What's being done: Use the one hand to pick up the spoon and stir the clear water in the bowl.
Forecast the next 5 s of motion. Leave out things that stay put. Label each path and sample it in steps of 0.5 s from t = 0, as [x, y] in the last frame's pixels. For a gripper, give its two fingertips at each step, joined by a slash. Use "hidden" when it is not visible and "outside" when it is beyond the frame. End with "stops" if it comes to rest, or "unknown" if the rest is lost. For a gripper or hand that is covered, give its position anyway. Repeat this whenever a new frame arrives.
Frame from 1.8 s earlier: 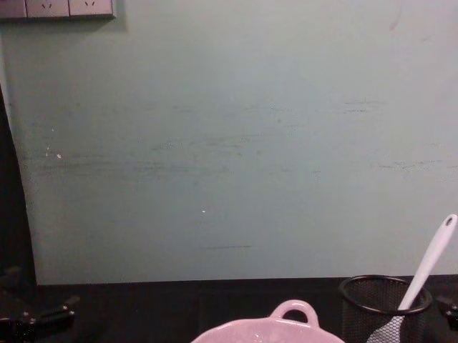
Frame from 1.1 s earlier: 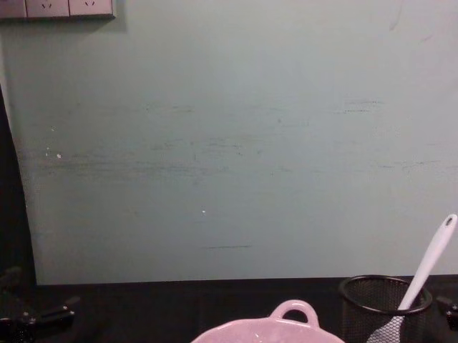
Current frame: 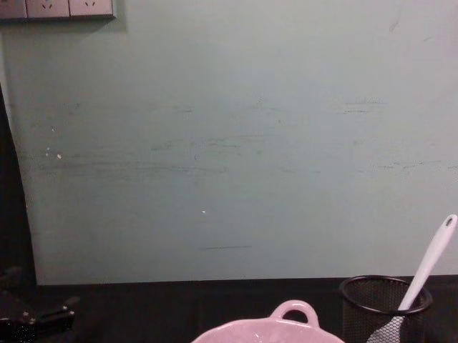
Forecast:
white silicone spatula: [410, 296] [410, 296] [410, 296] [410, 295] [410, 285] [406, 246] [401, 230] [396, 214] [371, 202] [280, 233] [234, 290]
robot's right gripper: outside [432, 250]/outside [416, 220]/[451, 248] [425, 218]/[444, 233] [439, 213]/[445, 216] [409, 139]/[415, 140] [379, 105]/[385, 104] [378, 105]/[384, 104] [371, 100]/[377, 99] [255, 126]/[261, 125] [219, 198]/[226, 197]

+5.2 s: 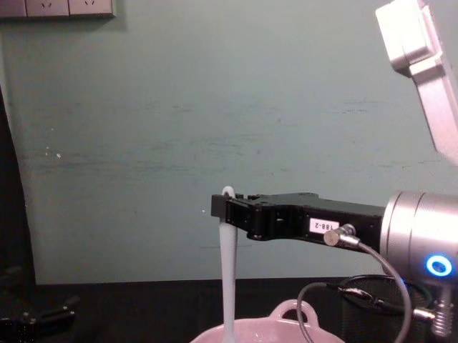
white silicone spatula: [228, 300] [238, 289] [286, 278] [260, 297] [258, 298] [271, 287] [294, 288] [246, 305] [225, 294] [281, 279] [272, 280]
robot's right gripper: [217, 204]/[224, 202] [226, 200]/[232, 198] [273, 194]/[279, 193] [265, 203]/[272, 201] [209, 206]/[216, 205] [244, 197]/[250, 196] [285, 196]/[291, 195] [238, 208]/[245, 207] [211, 202]/[218, 201] [269, 193]/[275, 192] [261, 207]/[268, 205]

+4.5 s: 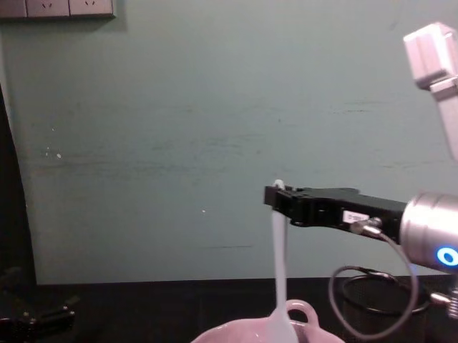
white silicone spatula: [281, 279] [272, 280] [263, 281] [255, 282] [295, 287] [237, 307] [218, 297] [279, 283] [268, 300] [225, 305] [243, 294]
robot's right gripper: [269, 193]/[275, 192] [261, 207]/[268, 205] [205, 204]/[212, 203] [244, 194]/[250, 193] [283, 195]/[290, 193] [222, 212]/[229, 210] [200, 202]/[207, 201] [272, 193]/[278, 192] [266, 206]/[273, 205] [196, 214]/[203, 212] [234, 204]/[240, 203]

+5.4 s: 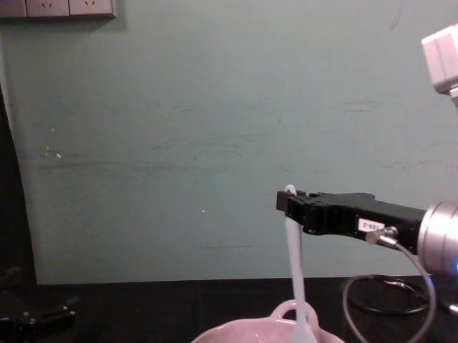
white silicone spatula: [299, 289] [258, 309] [210, 302] [252, 289] [284, 290] [243, 290] [274, 234] [341, 182] [373, 204] [382, 252] [389, 282]
robot's right gripper: [282, 199]/[289, 197] [235, 216]/[243, 214] [188, 210]/[196, 208] [232, 203]/[239, 201] [275, 198]/[281, 197] [212, 207]/[220, 205] [241, 139]/[248, 138] [322, 73]/[328, 72] [357, 107]/[363, 106] [378, 157]/[384, 158] [401, 185]/[406, 187]

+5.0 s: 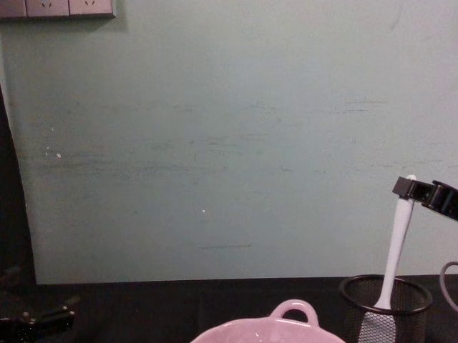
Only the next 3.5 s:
white silicone spatula: [389, 282] [392, 287] [403, 293] stops
robot's right gripper: [401, 185]/[406, 187] [408, 196]/[413, 199] [414, 205]/[432, 215] [435, 218]/outside outside outside [436, 283]/outside [450, 298]/outside

